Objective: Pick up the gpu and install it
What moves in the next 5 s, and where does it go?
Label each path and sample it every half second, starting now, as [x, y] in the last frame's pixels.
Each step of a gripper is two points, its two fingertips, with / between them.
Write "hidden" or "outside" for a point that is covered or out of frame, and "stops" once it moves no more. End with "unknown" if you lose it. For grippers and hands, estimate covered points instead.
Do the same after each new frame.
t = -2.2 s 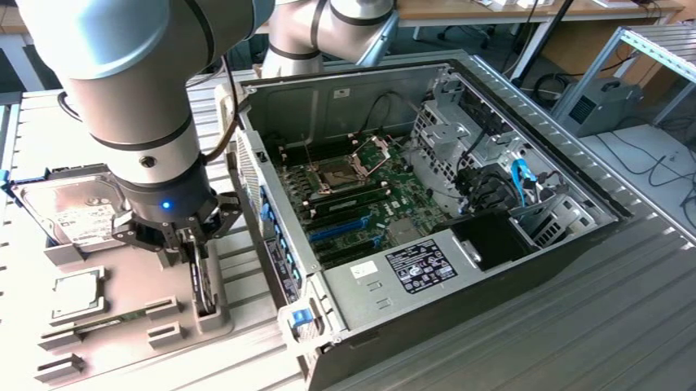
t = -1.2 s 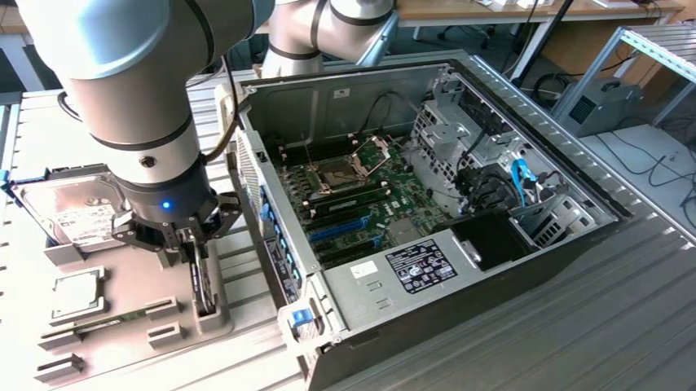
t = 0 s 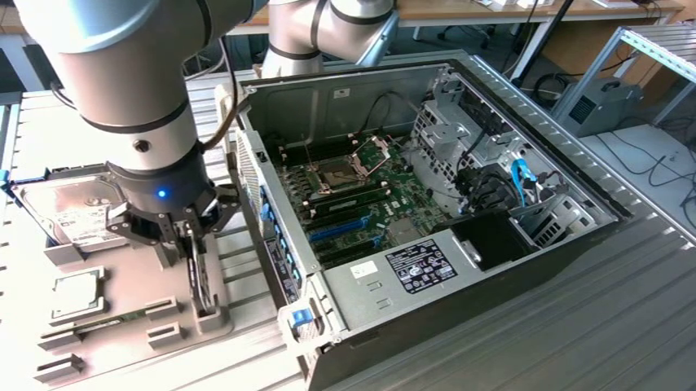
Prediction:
graphics card: [196, 264] [194, 260] [193, 256] [191, 252] [189, 246] [187, 241] [184, 235] [182, 229] [180, 223] [177, 217] [174, 207]
gripper: [201, 249]/[188, 252] [200, 245]/[186, 248] [199, 241]/[185, 244] [197, 235]/[183, 238] [196, 230]/[181, 233] [194, 225]/[179, 229] [192, 217]/[176, 220] [190, 212]/[174, 215] [188, 203]/[171, 207] [186, 196]/[169, 199] [184, 189]/[166, 192]

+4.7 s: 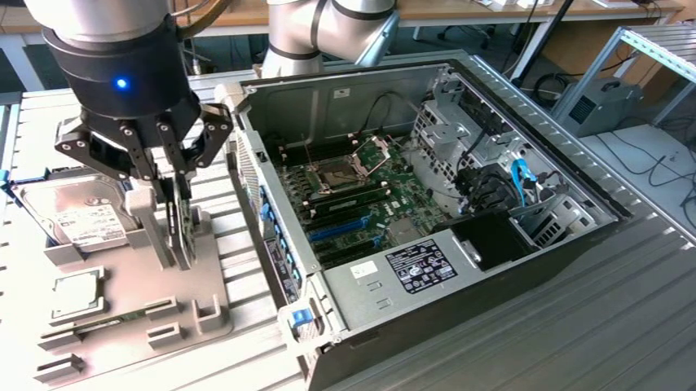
graphics card: [176, 214] [173, 203] [171, 192] [179, 178] [194, 168] [214, 160] [234, 152] [255, 145] [274, 141] [287, 139] [297, 138]
gripper: [185, 193]/[168, 197] [182, 184]/[164, 187] [178, 170]/[159, 173] [176, 153]/[157, 155] [203, 147]/[185, 150] [225, 140]/[207, 143] [244, 134]/[227, 136] [260, 129]/[244, 131] [277, 126]/[262, 128] [290, 124]/[274, 126] [299, 123]/[284, 125]

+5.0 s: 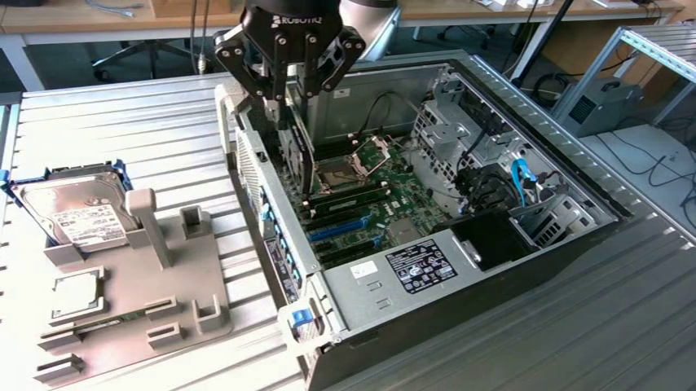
graphics card: [297, 138] [302, 137] [307, 136] [312, 136] [316, 135] [320, 134] [327, 133] [335, 132] [344, 131] [349, 131] [353, 130]
gripper: [299, 123]/[284, 125] [304, 122]/[289, 124] [309, 121]/[295, 124] [314, 121]/[300, 123] [318, 120]/[304, 122] [322, 120]/[307, 122] [327, 119]/[313, 121] [333, 119]/[319, 121] [344, 118]/[331, 120] [349, 118]/[336, 120] [354, 118]/[340, 119]

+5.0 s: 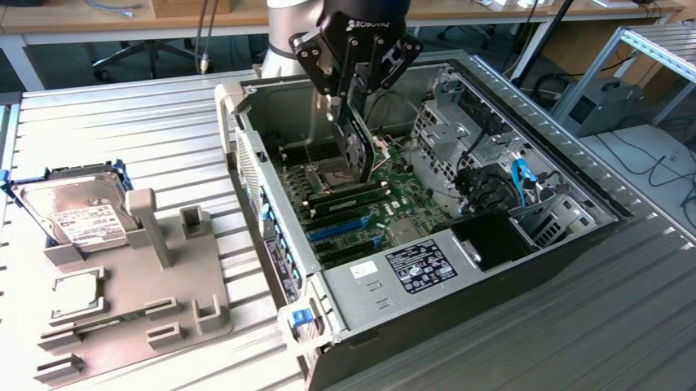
graphics card: [353, 130] [357, 130] [359, 131] [361, 131] [364, 132] [366, 132] [369, 133] [371, 133] [373, 133] stops
gripper: [354, 118]/[340, 119] [357, 117]/[344, 119] [360, 117]/[347, 119] [362, 118]/[349, 119] [364, 118]/[351, 120] [367, 118]/[354, 120] [370, 118]/[357, 120] [372, 118]/[360, 120] [374, 119]/[362, 121] stops

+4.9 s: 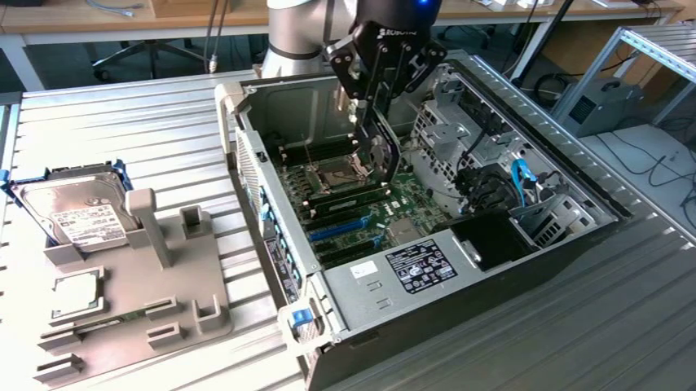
graphics card: [376, 134] [379, 134] [382, 134] [386, 133] [389, 133] [393, 133] [397, 132] [401, 131] [405, 131] stops
gripper: [378, 119]/[365, 121] [380, 120]/[368, 121] [384, 120]/[372, 121] [386, 120]/[374, 121] [390, 120]/[378, 122] [394, 119]/[382, 121] [399, 120]/[388, 121] [404, 119]/[393, 121] [408, 119]/[397, 121] stops

